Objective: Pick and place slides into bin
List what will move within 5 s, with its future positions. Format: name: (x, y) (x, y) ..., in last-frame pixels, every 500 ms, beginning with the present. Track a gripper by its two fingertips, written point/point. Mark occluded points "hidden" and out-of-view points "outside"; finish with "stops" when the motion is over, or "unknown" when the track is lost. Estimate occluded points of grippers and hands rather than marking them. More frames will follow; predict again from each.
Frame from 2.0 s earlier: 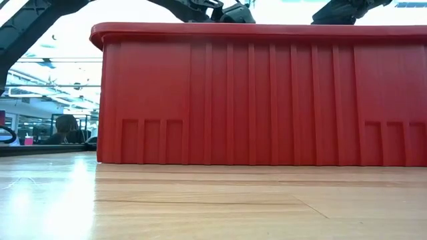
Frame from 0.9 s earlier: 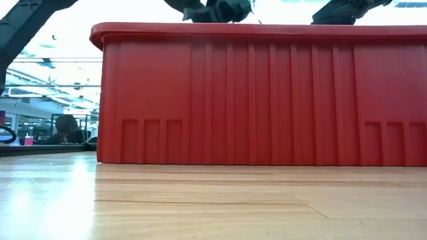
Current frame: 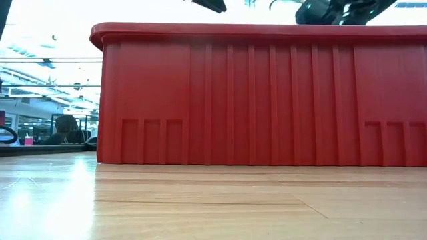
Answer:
right gripper: (304, 79)/(315, 81) (301, 102)/(313, 104) (300, 109)/(312, 111) (299, 107)/(313, 109) (297, 104)/(315, 106) (295, 101)/(316, 104) (294, 77)/(313, 81) (299, 43)/(311, 47) (314, 11)/(317, 14) outside outside

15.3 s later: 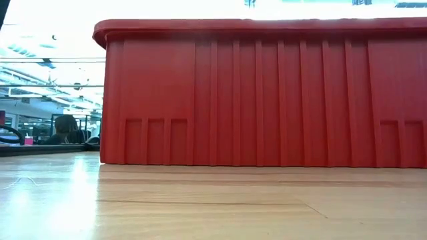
red plastic bin: (273, 93) (273, 93) (273, 93) (273, 93) (273, 93) (273, 93) (273, 93) (273, 93) (273, 93) (266, 93) (264, 93)
pink slide sandal: hidden (254, 1) (209, 9) hidden hidden hidden hidden hidden hidden hidden hidden
left gripper: outside outside outside (175, 45)/(184, 44) (168, 65)/(179, 63) (168, 64)/(179, 63) (176, 79)/(186, 77) (181, 93)/(192, 92) (177, 96)/(188, 95) (168, 101)/(179, 100) (163, 108)/(175, 107)

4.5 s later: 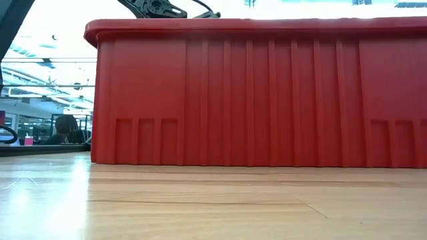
left gripper: (168, 101)/(179, 100) (163, 108)/(175, 107) (159, 109)/(177, 108) (155, 108)/(181, 107) (147, 63)/(173, 61) (147, 37)/(172, 37) outside outside outside outside outside

